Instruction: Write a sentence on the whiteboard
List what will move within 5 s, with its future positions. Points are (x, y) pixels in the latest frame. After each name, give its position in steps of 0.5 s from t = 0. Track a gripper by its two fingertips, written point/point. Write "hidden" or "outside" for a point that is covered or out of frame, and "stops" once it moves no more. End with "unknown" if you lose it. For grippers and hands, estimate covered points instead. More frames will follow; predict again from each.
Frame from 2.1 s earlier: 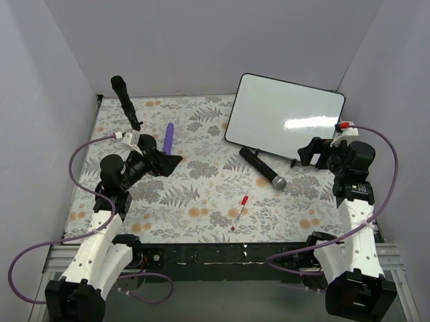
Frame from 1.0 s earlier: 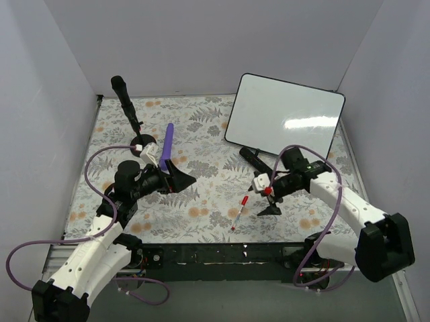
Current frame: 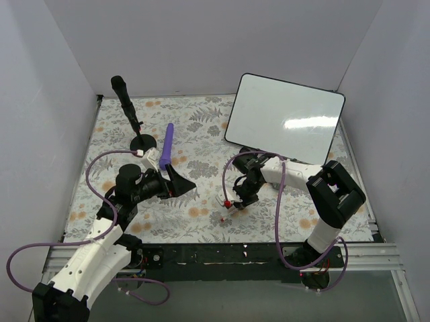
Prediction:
white marker pen: (234, 212) (236, 206) (233, 203) (232, 201) (232, 198) (231, 195) stops
robot's left gripper: (182, 187)/(195, 184) (199, 199)/(212, 197) (218, 203)/(228, 202) (227, 203)/(233, 202) (230, 200)/(235, 199) (229, 193)/(233, 192) stops
robot's right gripper: (240, 209)/(239, 208) (241, 204)/(241, 204) (239, 202)/(239, 201) (238, 201)/(238, 201) (237, 199)/(236, 198) (235, 195)/(234, 195) (235, 195)/(235, 194) (235, 194)/(235, 194) (235, 194)/(235, 194) (235, 195)/(235, 194) (236, 200)/(234, 189)

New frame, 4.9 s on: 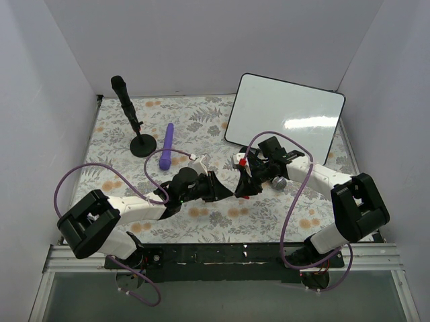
white marker pen: (230, 195) (225, 191) (223, 190) (216, 185) (206, 179) (199, 177) stops
red marker cap: (245, 197) (241, 193) (241, 193) (245, 194) (255, 195) (262, 194) stops
robot's left gripper: (231, 193)/(232, 193) (226, 190)/(228, 191) (227, 191)/(228, 191) (219, 189)/(220, 190) (203, 179)/(205, 180) (196, 175)/(198, 175) stops
robot's right gripper: (235, 196)/(234, 193) (239, 199)/(237, 188) (237, 197)/(237, 195) (240, 198)/(240, 198) (254, 198)/(254, 197) (261, 194)/(261, 193) (263, 196)/(263, 194) (264, 199)/(266, 190) (265, 186)/(267, 175) (282, 179)/(287, 168) (306, 159)/(315, 154)

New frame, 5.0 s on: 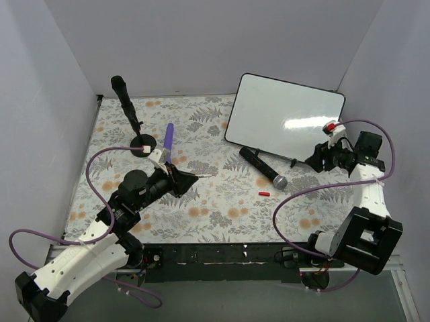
black-framed whiteboard: (284, 119) (284, 119) (284, 119) (284, 119) (284, 119) (284, 119) (282, 118) (280, 117) (280, 118) (281, 115) (273, 112)
robot's right gripper: (306, 159)/(315, 154) (319, 149)/(331, 148) (324, 145)/(337, 146) (324, 138)/(335, 140) (321, 133)/(330, 135) (316, 132)/(323, 133) (316, 129)/(319, 129) (313, 130)/(315, 130) (312, 133)/(313, 133) (314, 128)/(315, 128) (306, 126)/(306, 126)

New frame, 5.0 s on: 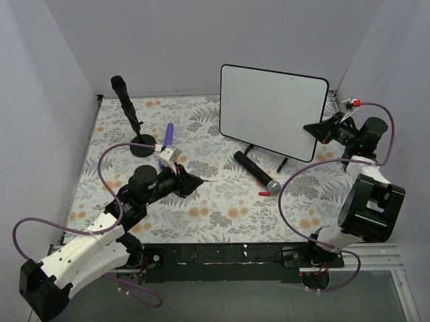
black-framed whiteboard: (272, 111) (255, 108) (243, 114) (244, 120) (261, 115) (277, 111) (280, 115) (280, 119) stops
robot's right gripper: (305, 125)/(305, 125) (286, 123)/(286, 123) (273, 132)/(273, 131) (273, 139)/(273, 139) (291, 130)/(291, 130) (306, 127)/(306, 127) (309, 137)/(309, 137) (310, 142)/(310, 142) (307, 147)/(309, 146) (308, 143)/(311, 142) (310, 136)/(312, 135)

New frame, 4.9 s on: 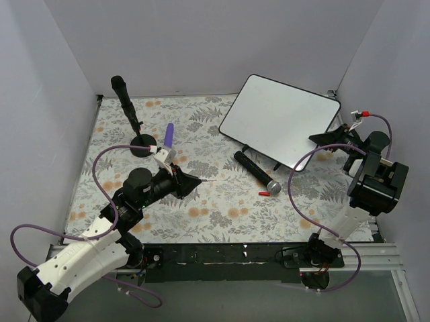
white marker pen: (201, 180) (201, 180) (201, 180) (201, 180) (197, 179) (191, 177) (185, 173) (185, 165) (184, 162) (187, 166) (187, 166)
black-framed whiteboard: (279, 121) (273, 119) (269, 115) (271, 109) (259, 121) (252, 137) (252, 150) (251, 154) stops
robot's left gripper: (199, 179)/(201, 180) (199, 179)/(201, 180) (199, 179)/(201, 180) (199, 179)/(201, 180) (195, 177)/(197, 178) (186, 176)/(188, 177) (181, 173)/(183, 173) (182, 165)/(184, 166) (182, 162)/(184, 162) (185, 166)/(187, 167) (185, 166)/(187, 166)
robot's right gripper: (310, 136)/(313, 135) (306, 131)/(308, 131) (303, 129)/(303, 129) (304, 124)/(304, 124) (291, 130)/(291, 130) (291, 145)/(291, 145) (292, 161)/(292, 161) (294, 164)/(294, 164) (293, 166)/(293, 166) stops

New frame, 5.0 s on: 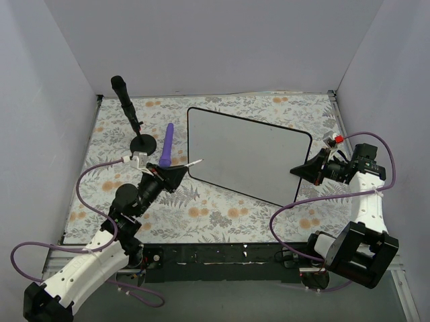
white marker pen: (187, 166) (184, 162) (184, 162) (185, 164) (188, 167) (192, 170) stops
robot's left gripper: (185, 166)/(187, 166) (183, 163)/(184, 164) (179, 159)/(180, 159) (182, 164)/(184, 165) (185, 166)/(187, 167) (191, 170)/(192, 171) (192, 171)/(193, 172) (191, 167)/(192, 168) (191, 167)/(192, 168) (193, 170)/(194, 172) (190, 168)/(191, 169)

